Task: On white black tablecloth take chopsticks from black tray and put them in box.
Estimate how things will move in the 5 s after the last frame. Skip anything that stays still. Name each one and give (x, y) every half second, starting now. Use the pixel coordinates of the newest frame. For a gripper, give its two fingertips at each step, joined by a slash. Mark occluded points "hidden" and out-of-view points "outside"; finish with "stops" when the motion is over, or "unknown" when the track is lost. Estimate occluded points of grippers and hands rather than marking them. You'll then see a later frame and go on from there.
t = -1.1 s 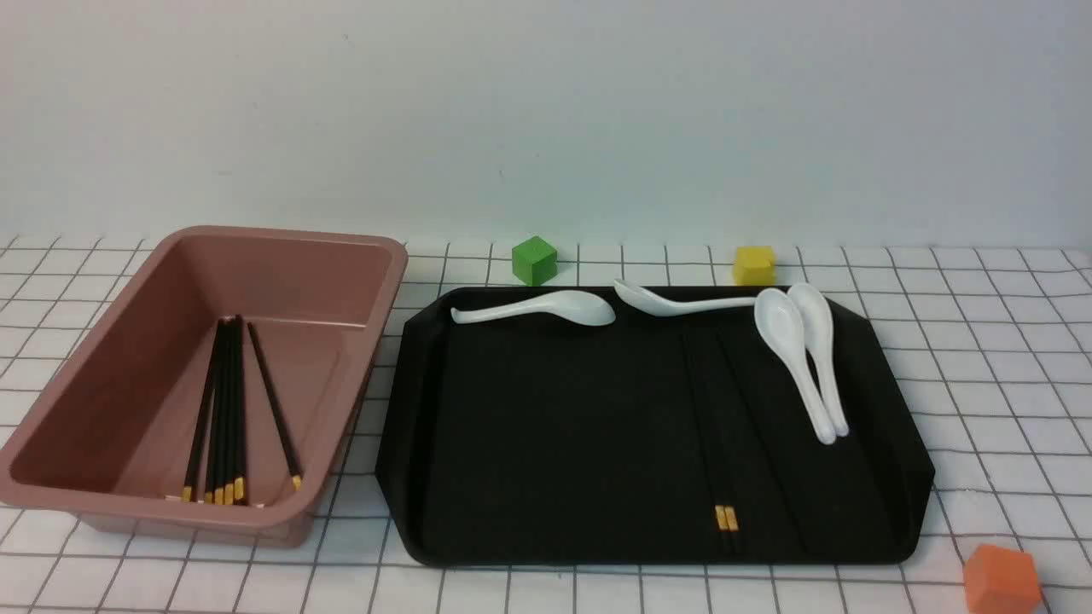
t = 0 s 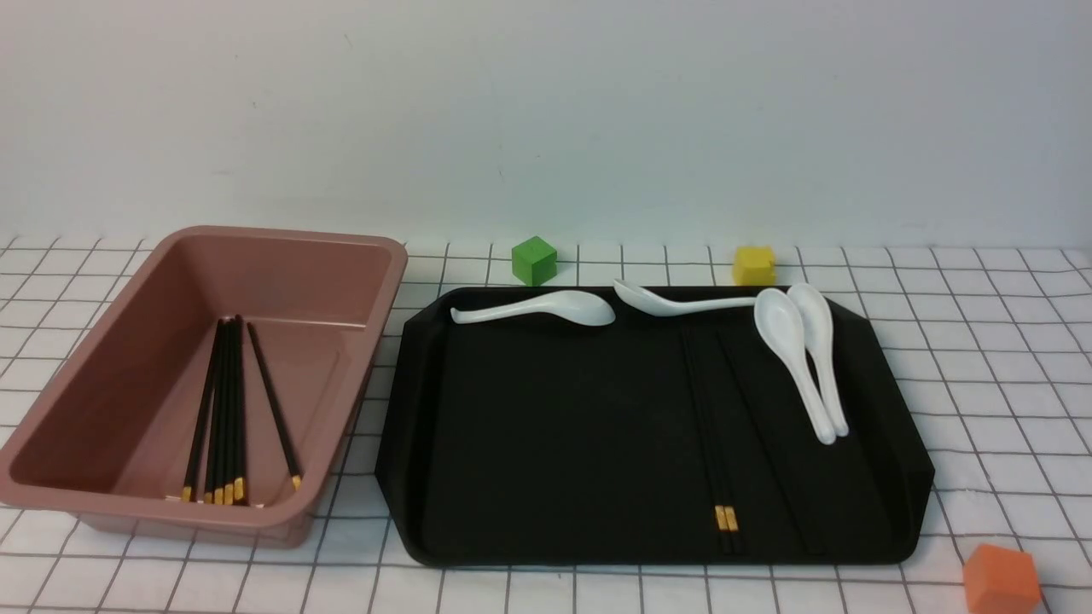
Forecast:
black chopstick with gold band: (703, 438) (703, 438) (703, 438) (703, 438) (703, 438) (703, 438) (693, 406) (529, 298) (245, 249) (255, 362) (259, 414)
black chopstick with gold band: (715, 438) (715, 438) (715, 438) (715, 438) (715, 438) (715, 438) (705, 407) (542, 302) (263, 258) (279, 375) (287, 430)
robot's right gripper: outside outside outside outside (846, 554)/(863, 551) (696, 523)/(739, 516) (711, 527)/(730, 523) (609, 367)/(630, 365) (257, 369)/(283, 367) (382, 303)/(402, 300) (929, 148)/(930, 148)

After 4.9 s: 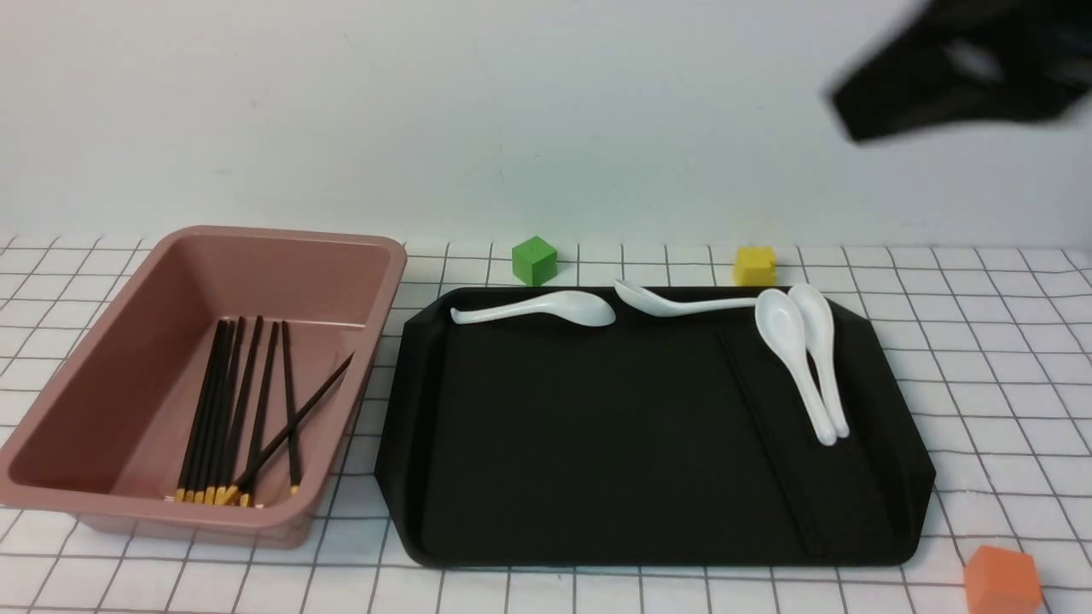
robot's right gripper: (860, 112)/(861, 112) (1025, 484)/(1026, 484) (1022, 489)/(1023, 488) (1027, 482)/(1029, 480) outside outside stops

